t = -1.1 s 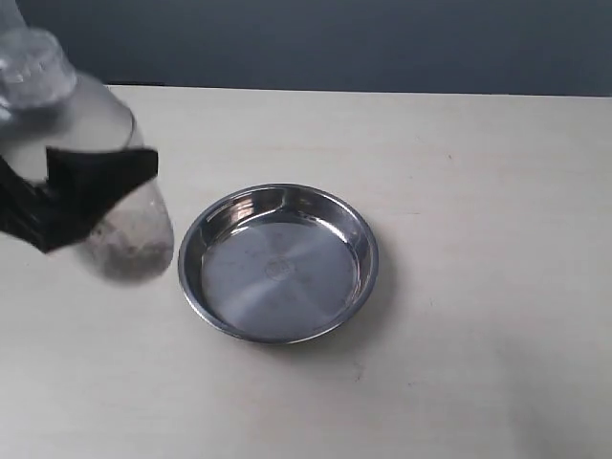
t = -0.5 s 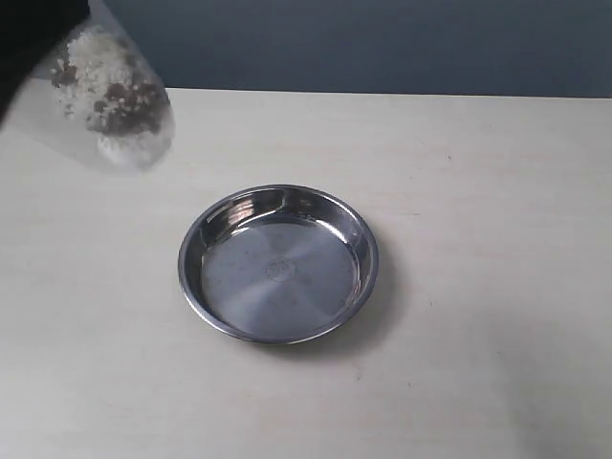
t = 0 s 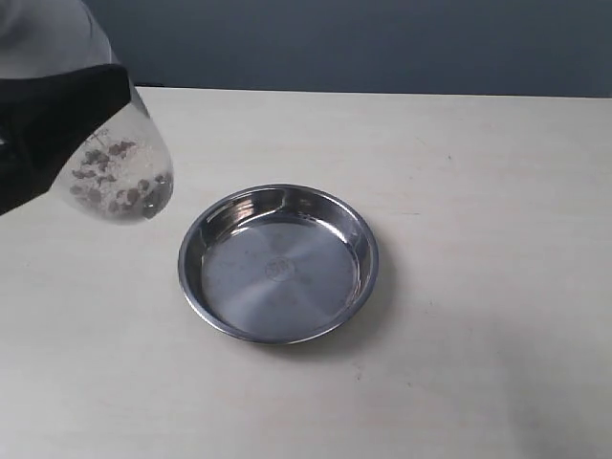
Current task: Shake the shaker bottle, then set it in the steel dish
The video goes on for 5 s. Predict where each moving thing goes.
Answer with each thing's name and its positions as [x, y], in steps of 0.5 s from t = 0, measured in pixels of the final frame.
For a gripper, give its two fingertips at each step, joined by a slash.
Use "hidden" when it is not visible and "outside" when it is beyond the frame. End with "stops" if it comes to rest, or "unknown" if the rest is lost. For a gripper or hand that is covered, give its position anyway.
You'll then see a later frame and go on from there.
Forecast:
clear plastic shaker bottle: [63, 88] [151, 110] [239, 132] [271, 168] [282, 188] [284, 192] [286, 196] stops
robot's left gripper: outside/[110, 54] [152, 95]/[218, 145] [257, 91]/[298, 146] [285, 141]/[317, 187] [292, 158]/[322, 199] [294, 158]/[323, 199] [298, 157]/[328, 204] [302, 151]/[331, 203] [295, 97]/[329, 160] outside/[260, 12] [16, 77]/[17, 77]

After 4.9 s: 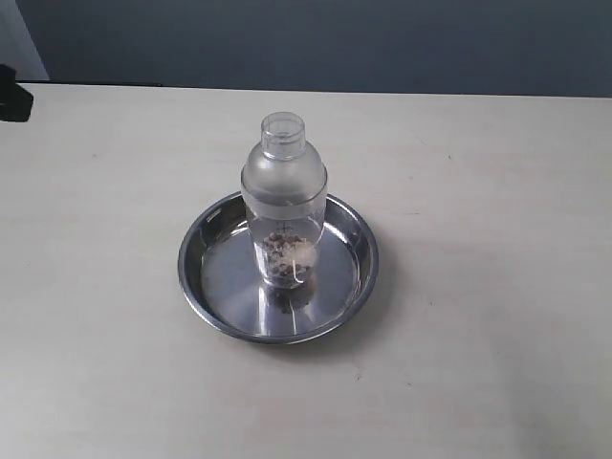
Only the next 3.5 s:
robot's left gripper: [32, 91]/[33, 91] outside outside outside outside outside stops

